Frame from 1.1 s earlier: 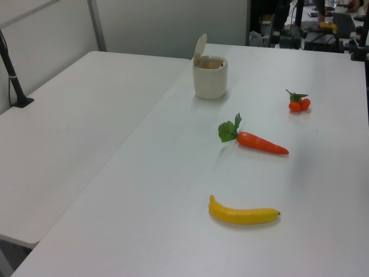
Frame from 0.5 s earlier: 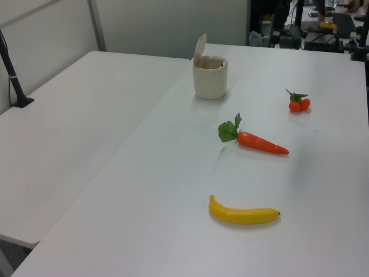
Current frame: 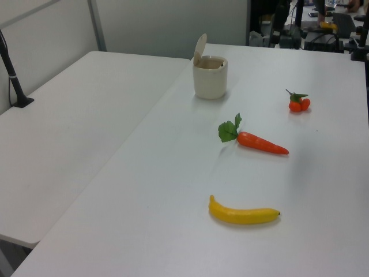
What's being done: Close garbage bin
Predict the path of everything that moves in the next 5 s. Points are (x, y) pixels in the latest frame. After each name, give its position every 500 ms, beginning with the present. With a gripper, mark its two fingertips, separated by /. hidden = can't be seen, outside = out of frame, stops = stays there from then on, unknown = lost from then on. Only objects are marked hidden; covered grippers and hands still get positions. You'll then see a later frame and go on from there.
gripper: (278, 35)/(274, 43) (275, 43)/(275, 45) (267, 44)/(267, 44) (252, 40)/(252, 40) (230, 20)/(229, 20) (213, 14)/(213, 14) (203, 15)/(203, 15) (204, 23)/(204, 23) (202, 28)/(202, 28) (197, 29)/(197, 29) (197, 36)/(197, 36)

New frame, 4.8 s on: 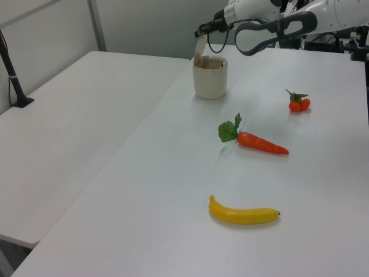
gripper: (197, 35)/(196, 35) (199, 38)/(198, 38) (204, 46)/(203, 46) (205, 51)/(205, 51) (209, 59)/(209, 59) (212, 63)/(212, 63) (212, 63)/(212, 63) (221, 54)/(220, 54) (247, 45)/(243, 47) (274, 32)/(263, 37) (281, 32)/(270, 37)

